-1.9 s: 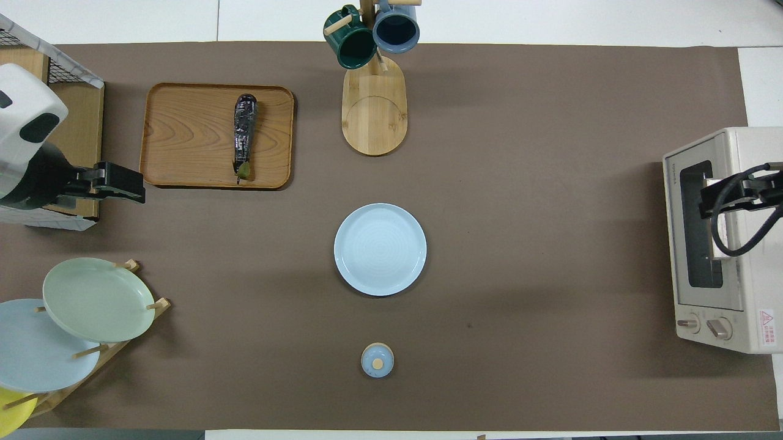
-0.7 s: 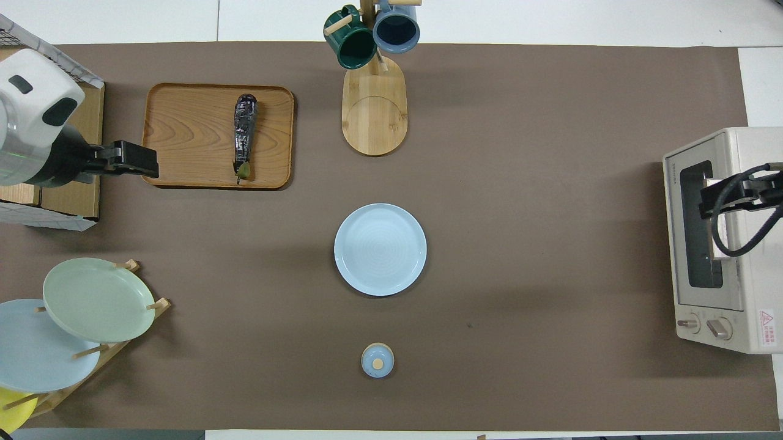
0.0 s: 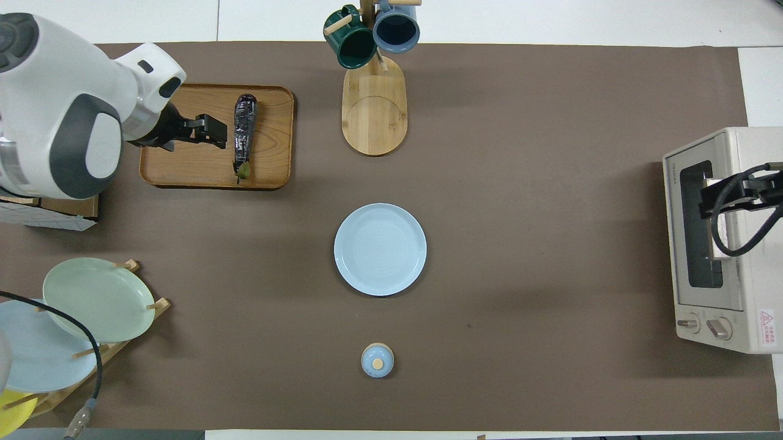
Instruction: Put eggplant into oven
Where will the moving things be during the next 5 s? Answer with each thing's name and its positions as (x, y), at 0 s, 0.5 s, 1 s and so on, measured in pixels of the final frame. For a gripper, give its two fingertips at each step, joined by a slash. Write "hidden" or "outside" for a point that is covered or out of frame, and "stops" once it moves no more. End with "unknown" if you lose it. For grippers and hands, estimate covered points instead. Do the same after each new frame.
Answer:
dark purple eggplant: (245, 137) (245, 137) (245, 137) (245, 137) (247, 133) (230, 123) (286, 189) (370, 242) (377, 243) stops
oven door with glass window: (701, 224) (701, 224) (701, 224) (701, 224) (701, 224) (700, 224) (686, 224) (655, 226) (640, 229) stops
robot's left gripper: (219, 140)/(171, 143) (255, 137)/(213, 136) (259, 137)/(219, 132) (257, 143)/(228, 138) (244, 139)/(232, 137) (223, 135)/(209, 133) (290, 201)/(274, 199) (370, 249)/(355, 247) (379, 249)/(365, 248) (383, 248)/(359, 246) (354, 213)/(307, 214)
robot's right gripper: (778, 208)/(706, 211) (768, 202)/(708, 203) (720, 210)/(718, 210) (710, 219)/(709, 219) (717, 219)/(716, 219) (719, 223)/(718, 223) (689, 223)/(688, 223) (625, 226)/(625, 226) (594, 229)/(593, 229) (588, 230)/(588, 230) (568, 226)/(567, 226)

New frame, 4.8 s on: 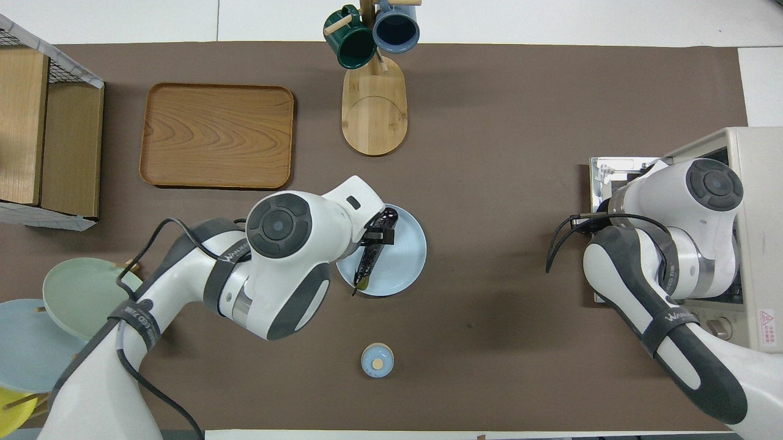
dark purple eggplant: (376, 248) (376, 248) (376, 248) (376, 248) (376, 248) (379, 249) (398, 254) (417, 259) (512, 207) hidden hidden
light blue plate: (380, 249) (380, 249) (380, 249) (380, 249) (380, 249) (383, 250) (397, 256) (411, 261) (508, 212) hidden hidden
robot's left gripper: (379, 232)/(333, 231) (286, 174)/(235, 175) (177, 165)/(120, 166) (126, 197)/(62, 199) (131, 199)/(68, 201) (115, 200)/(47, 200) (119, 205)/(52, 205) stops
robot's right gripper: (583, 228)/(583, 228) (496, 230)/(496, 230) (370, 240)/(363, 239) (338, 252)/(321, 250) (347, 259)/(331, 258) (349, 268)/(333, 268) (348, 272)/(346, 272) (384, 262)/(383, 263) (507, 207)/(505, 208) (623, 209)/(622, 209) (641, 221)/(640, 221)

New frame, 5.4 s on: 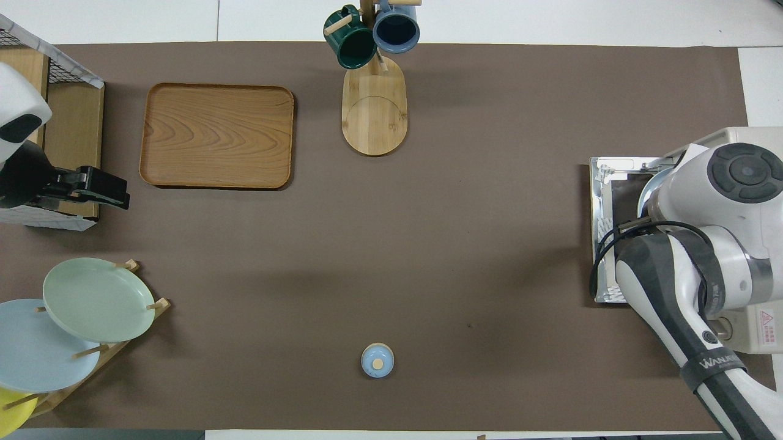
light blue plate: (685, 210) (683, 210) hidden (692, 215) (692, 215) (692, 215) hidden hidden (738, 215) stops
oven door with glass window: (635, 230) (635, 230) (635, 230) (635, 230) (635, 230) (638, 229) (655, 226) (689, 224) (701, 224) stops
robot's right gripper: (644, 227)/(641, 228) (640, 227)/(627, 230) (571, 221)/(570, 221) (574, 225)/(574, 225) (586, 223)/(586, 224) (590, 222)/(589, 222) (638, 203)/(637, 203) (714, 199)/(714, 199) (720, 203)/(720, 203) (753, 194)/(753, 194) (755, 203)/(729, 208)

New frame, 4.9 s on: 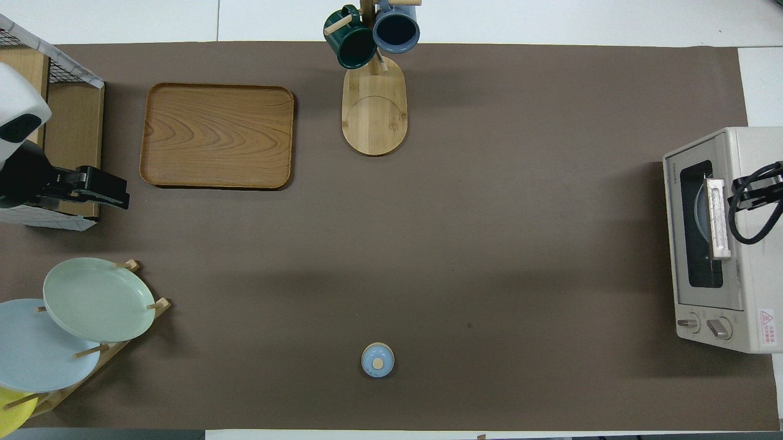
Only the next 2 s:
robot's right gripper: (748, 203)/(734, 205) (769, 201)/(705, 206) (782, 211)/(709, 213) outside/(714, 213) outside/(727, 214)

